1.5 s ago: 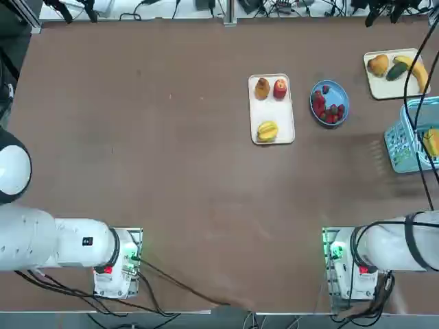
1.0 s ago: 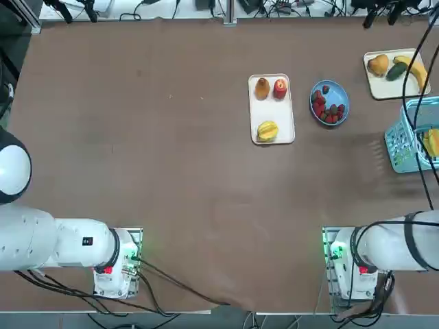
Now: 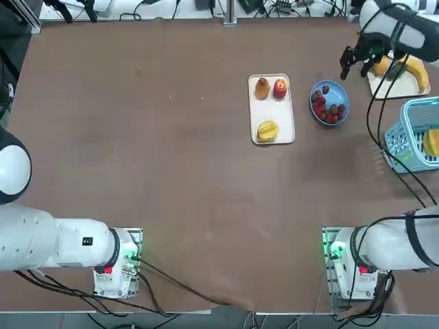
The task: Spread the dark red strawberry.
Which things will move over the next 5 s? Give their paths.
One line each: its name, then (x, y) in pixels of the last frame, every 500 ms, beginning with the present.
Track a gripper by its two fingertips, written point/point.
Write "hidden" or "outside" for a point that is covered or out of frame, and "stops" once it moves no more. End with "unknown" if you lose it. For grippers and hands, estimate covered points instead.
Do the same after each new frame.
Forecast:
right gripper: (343, 79)/(363, 76) (343, 83)/(361, 88) (344, 87)/(358, 100) (337, 94)/(350, 109) (330, 99)/(343, 113) (329, 102)/(342, 114) (328, 104)/(342, 115) (327, 106)/(341, 116) (328, 106)/(339, 115) stops

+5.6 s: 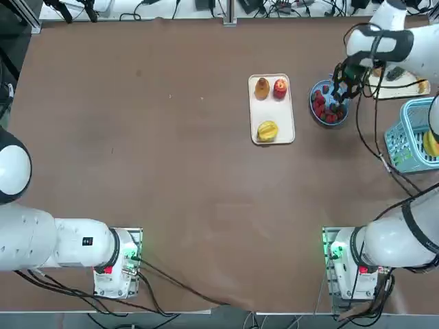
right gripper: (333, 95)/(340, 102) (334, 92)/(342, 99) (336, 90)/(344, 97) (333, 86)/(346, 95) (328, 90)/(342, 95) (322, 94)/(337, 95) (317, 97)/(334, 95) (317, 99)/(333, 96) (316, 100)/(331, 98) (315, 101)/(329, 99) (315, 101)/(327, 99)

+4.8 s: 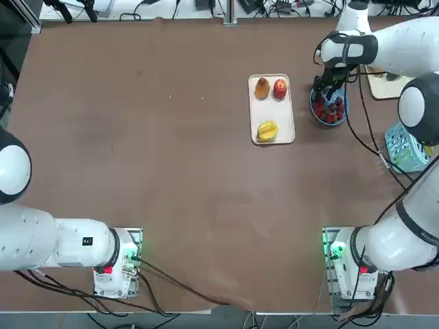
dark red strawberry: (320, 100) (320, 100) (320, 100) (320, 100) (320, 100) (320, 100) (319, 100) (319, 99) (323, 95) (329, 91) (329, 98)
right gripper: (315, 101)/(328, 99) (315, 101)/(327, 99) (314, 101)/(326, 100) (314, 102)/(326, 100) (314, 102)/(325, 101) (314, 102)/(324, 101) (315, 102)/(323, 101) (315, 101)/(323, 101) (320, 97)/(327, 98) (325, 93)/(332, 95) (324, 94)/(337, 92)

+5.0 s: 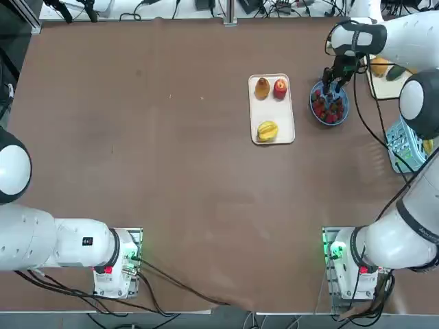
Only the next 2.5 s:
right gripper: (324, 94)/(337, 92) (329, 73)/(346, 70) (346, 35)/(365, 33) outside outside (377, 25)/(403, 23)

